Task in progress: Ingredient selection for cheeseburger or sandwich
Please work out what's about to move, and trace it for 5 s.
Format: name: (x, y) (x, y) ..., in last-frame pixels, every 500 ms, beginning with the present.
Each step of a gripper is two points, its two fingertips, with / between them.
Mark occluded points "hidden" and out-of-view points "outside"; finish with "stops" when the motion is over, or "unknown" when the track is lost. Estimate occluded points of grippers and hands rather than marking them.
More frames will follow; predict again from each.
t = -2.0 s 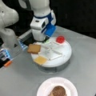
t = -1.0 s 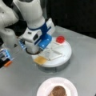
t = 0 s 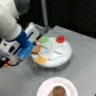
gripper: (25, 57)/(35, 46) (26, 59)/(35, 48) (26, 62)/(34, 50) (26, 65)/(32, 53) (26, 66)/(31, 54) (28, 66)/(31, 55) (31, 67)/(33, 56) (33, 69)/(35, 58) (35, 69)/(36, 58) (37, 68)/(38, 57) (38, 67)/(39, 56)

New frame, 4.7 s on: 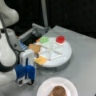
yellow cheese slice: (40, 60) (40, 60) (40, 60) (40, 60) (40, 60) (41, 60) (41, 60) (40, 60) (39, 60) (37, 61) (34, 64)
gripper: (37, 68)/(38, 57) (38, 67)/(39, 56) (38, 67)/(40, 56) (38, 67)/(40, 56) (38, 66)/(40, 56) (38, 66)/(40, 56) (39, 63)/(39, 60) (39, 62)/(39, 62) (38, 62)/(38, 61) (35, 62)/(35, 62) (32, 65)/(32, 65)

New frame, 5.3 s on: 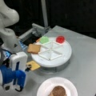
yellow cheese slice: (33, 66) (37, 70) (41, 75) (44, 81) (47, 87) (49, 91) (52, 93) (53, 93) (55, 93) (57, 93) (58, 94)
gripper: (31, 67)/(31, 67) (35, 67)/(35, 67) (41, 74)/(41, 73) (41, 82)/(42, 81) (46, 86)/(46, 85) (48, 90)/(48, 89) (50, 94)/(51, 94) (52, 94)/(53, 93) (54, 93)/(55, 92) (56, 93)/(57, 92) (58, 93)/(58, 92)

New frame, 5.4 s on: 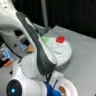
yellow cheese slice: (58, 94) (58, 94) (58, 94) (58, 94) (59, 93) (59, 92) stops
gripper: (58, 94)/(58, 93) (58, 94)/(58, 93) (57, 94)/(58, 94) (57, 94)/(58, 94) outside/(57, 93) outside/(56, 90) outside/(51, 83) (38, 82)/(45, 69) (35, 70)/(45, 59) (37, 55)/(47, 45) (41, 49)/(49, 40)

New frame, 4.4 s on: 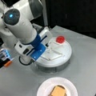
gripper: (37, 57)/(46, 47) (40, 49)/(49, 41) (43, 48)/(51, 40) (45, 48)/(52, 40) (45, 49)/(53, 41) (46, 51)/(53, 43) (46, 53)/(53, 45) (47, 52)/(54, 45) (47, 53)/(54, 46) (47, 54)/(54, 47) (48, 54)/(54, 47)

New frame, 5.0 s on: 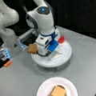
brown bread slice: (34, 49) (34, 49) (34, 49) (34, 51) (35, 54) (35, 56) (37, 58) (38, 60) stops
green lettuce piece: hidden hidden hidden hidden hidden (36, 46) (35, 47) (34, 49) stops
red tomato slice: (60, 40) (60, 40) (60, 39) hidden hidden hidden hidden (45, 40) stops
gripper: (48, 54)/(54, 47) (48, 55)/(54, 47) (48, 55)/(54, 47) (49, 55)/(53, 47) (50, 55)/(52, 47) (52, 55)/(51, 47) (54, 55)/(50, 48) (55, 55)/(49, 48) (54, 55)/(49, 48) (54, 55)/(49, 48) (52, 55)/(48, 48)

